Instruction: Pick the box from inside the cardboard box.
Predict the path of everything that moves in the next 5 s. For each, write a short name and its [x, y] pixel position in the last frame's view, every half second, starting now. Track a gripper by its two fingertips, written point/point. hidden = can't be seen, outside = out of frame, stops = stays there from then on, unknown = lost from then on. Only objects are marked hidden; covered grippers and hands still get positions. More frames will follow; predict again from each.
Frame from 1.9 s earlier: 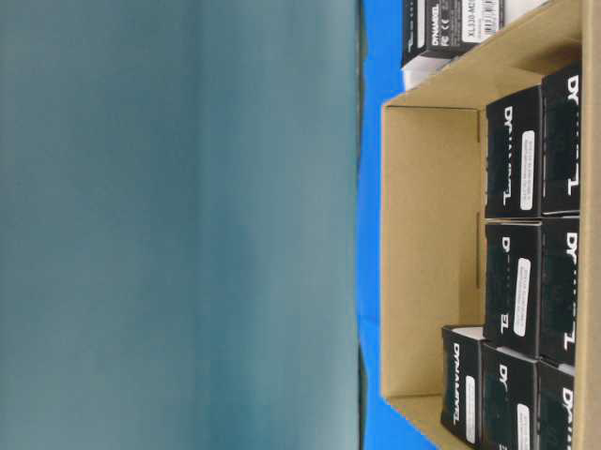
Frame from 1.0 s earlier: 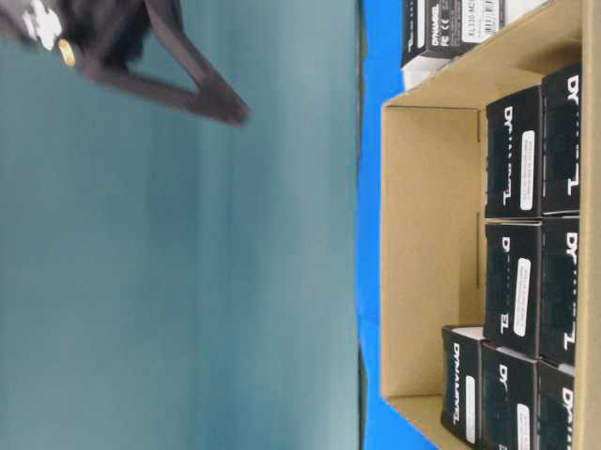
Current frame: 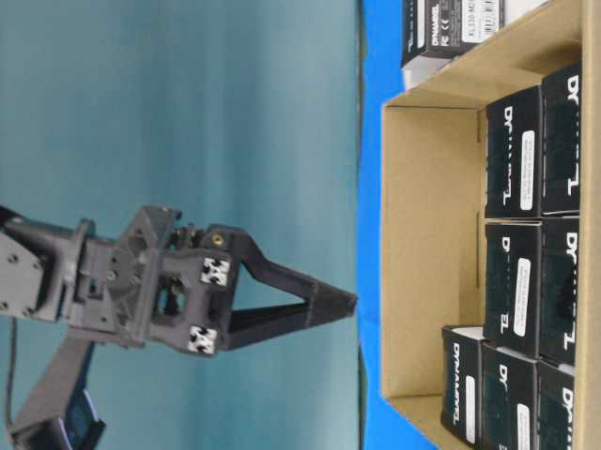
small black and white Dynamixel box: [486, 385] [486, 385] [486, 385] [486, 385] [486, 385] [486, 385] [477, 379] [471, 376] [478, 379] [479, 379] [445, 356]
gripper: [356, 305]/[351, 302] [405, 354]/[399, 348] [431, 384]/[407, 358] [452, 393]/[424, 363] [471, 396]/[444, 368] [481, 397]/[456, 371] [476, 386]/[454, 365] [482, 383]/[451, 365] [503, 390]/[467, 369] [511, 395]/[477, 372] [477, 366]/[450, 349]

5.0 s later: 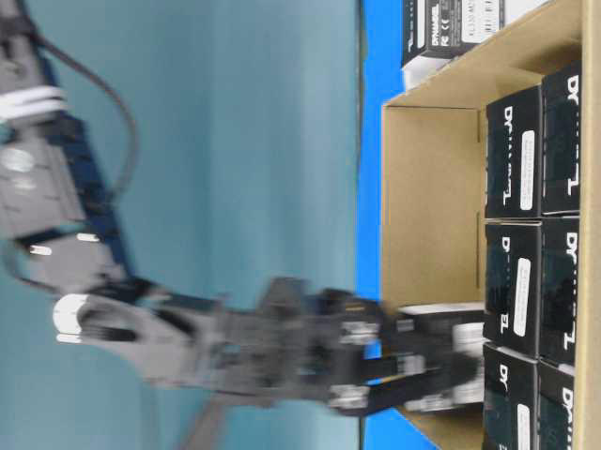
small black and white Dynamixel box: [445, 356] [211, 290] [172, 99] [258, 0] hidden [480, 0] [486, 2] [490, 3] stops
gripper: [477, 367]/[451, 349] [224, 296]/[210, 286] [187, 101]/[177, 103] outside outside [485, 0]/[460, 6] [492, 0]/[460, 10] [497, 0]/[454, 15] [447, 0]/[424, 22] [309, 4]/[295, 42] [203, 0]/[201, 39]

